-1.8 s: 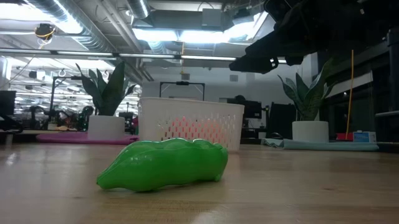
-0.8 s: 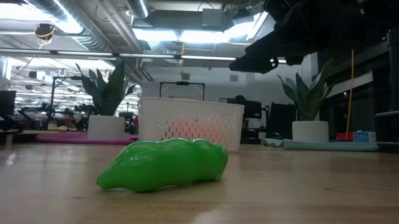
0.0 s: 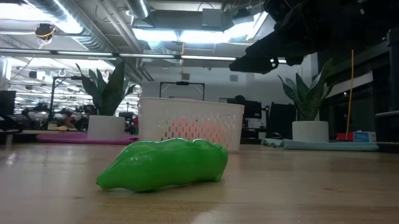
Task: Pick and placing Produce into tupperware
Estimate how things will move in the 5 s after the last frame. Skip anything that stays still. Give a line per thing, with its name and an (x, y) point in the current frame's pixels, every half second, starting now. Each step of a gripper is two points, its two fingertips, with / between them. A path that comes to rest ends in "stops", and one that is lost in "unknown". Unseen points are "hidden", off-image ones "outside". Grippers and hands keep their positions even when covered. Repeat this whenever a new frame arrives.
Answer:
red toy strawberry: hidden hidden (17, 52) (62, 0) hidden (123, 46) (145, 63) (178, 72) (219, 65) (246, 57) (206, 54)
robot's left gripper: outside outside (34, 67)/(48, 52) outside outside (131, 49)/(143, 44) (147, 60)/(160, 59) (179, 75)/(192, 76) (221, 66)/(234, 65) (249, 56)/(260, 53) (213, 57)/(220, 51)
robot's right gripper: (246, 53)/(230, 68) (244, 47)/(228, 63) (285, 34)/(262, 55) (328, 17)/(286, 40) outside/(291, 27) (319, 12)/(282, 35) (311, 18)/(278, 39) (311, 18)/(279, 40) (317, 21)/(280, 42) (311, 30)/(278, 49) (296, 46)/(275, 60)

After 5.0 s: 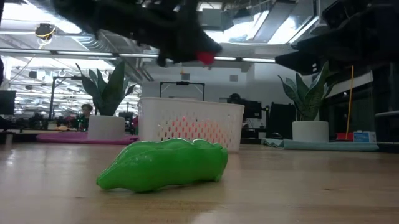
red toy strawberry: (206, 54) (190, 72) (175, 83) (162, 84) (156, 88) (157, 95) (159, 107) (161, 117) stops
robot's left gripper: (213, 57)/(220, 51) (188, 72)/(194, 68) (182, 90)/(186, 87) (166, 91)/(169, 89) (159, 95)/(161, 93) (159, 109)/(161, 108) (160, 114)/(162, 114) (159, 111)/(164, 112) (155, 80)/(153, 75) (127, 49)/(118, 36) (103, 61)/(85, 38)
robot's right gripper: (296, 46)/(275, 60) (288, 51)/(271, 63) (286, 57)/(271, 68) (280, 66)/(269, 74) (277, 68)/(268, 75) (276, 64)/(267, 72) (276, 64)/(267, 72) (276, 64)/(267, 72) (278, 63)/(268, 74) (283, 59)/(269, 76) (288, 57)/(270, 75)

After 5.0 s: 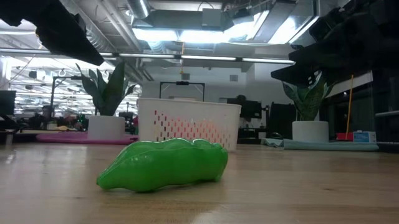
green toy pea pod: (165, 165) (165, 165) (165, 165) (165, 165) (165, 165) (165, 163) (167, 161) (168, 161) (163, 159) (157, 158) (130, 80)
robot's left gripper: (103, 61)/(85, 38) (115, 61)/(106, 34) (155, 36)/(149, 5) (166, 33)/(171, 1) (144, 54)/(159, 26) (155, 121)/(177, 116) (155, 161)/(178, 169) (154, 179)/(177, 189) (155, 181)/(168, 188) (154, 176)/(163, 183) (132, 89)/(134, 87)
robot's right gripper: (288, 57)/(270, 75) (288, 57)/(271, 75) (288, 59)/(270, 75) (288, 60)/(271, 76) (291, 70)/(273, 84) (292, 74)/(273, 87) (292, 74)/(274, 87) stops

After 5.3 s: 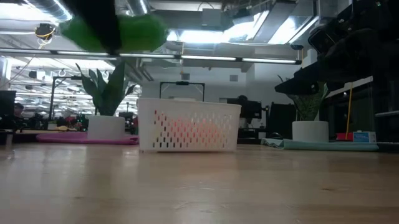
green toy pea pod: (114, 34) (145, 70) (174, 62) (181, 37) (183, 27) (184, 43) (186, 51) (189, 62) (182, 81) (168, 91) (181, 91)
robot's left gripper: (116, 51)/(115, 46) (156, 88)/(160, 81) (196, 79)/(202, 70) (186, 45)/(191, 36) (189, 39)/(196, 36) (186, 57)/(194, 55) (187, 58)/(195, 57) (191, 71)/(197, 69) (183, 89)/(187, 89) (168, 99)/(170, 99) (180, 100)/(183, 99)

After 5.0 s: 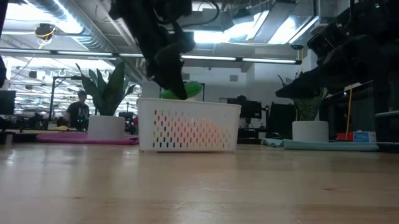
robot's left gripper: (180, 100)/(183, 99) (183, 107)/(187, 107) (184, 103)/(189, 103) (168, 50)/(173, 50) (132, 48)/(132, 47) (127, 47)/(126, 45) outside outside outside outside (60, 18)/(60, 18)
robot's right gripper: (292, 84)/(275, 94) (293, 86)/(276, 96) (293, 85)/(275, 95) (289, 75)/(274, 90) (281, 72)/(277, 77) (275, 48)/(275, 48) (291, 18)/(290, 18) outside outside outside (349, 18)/(348, 18)

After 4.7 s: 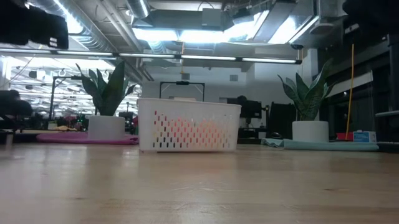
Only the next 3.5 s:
robot's left gripper: (62, 20)/(62, 20) (64, 21)/(64, 21) (90, 39)/(90, 39) (99, 47)/(99, 47) stops
robot's right gripper: (348, 4)/(348, 5) (346, 26)/(345, 27) (333, 33)/(333, 34) (332, 35)/(331, 35) (329, 37)/(328, 37) (319, 49)/(319, 49) stops

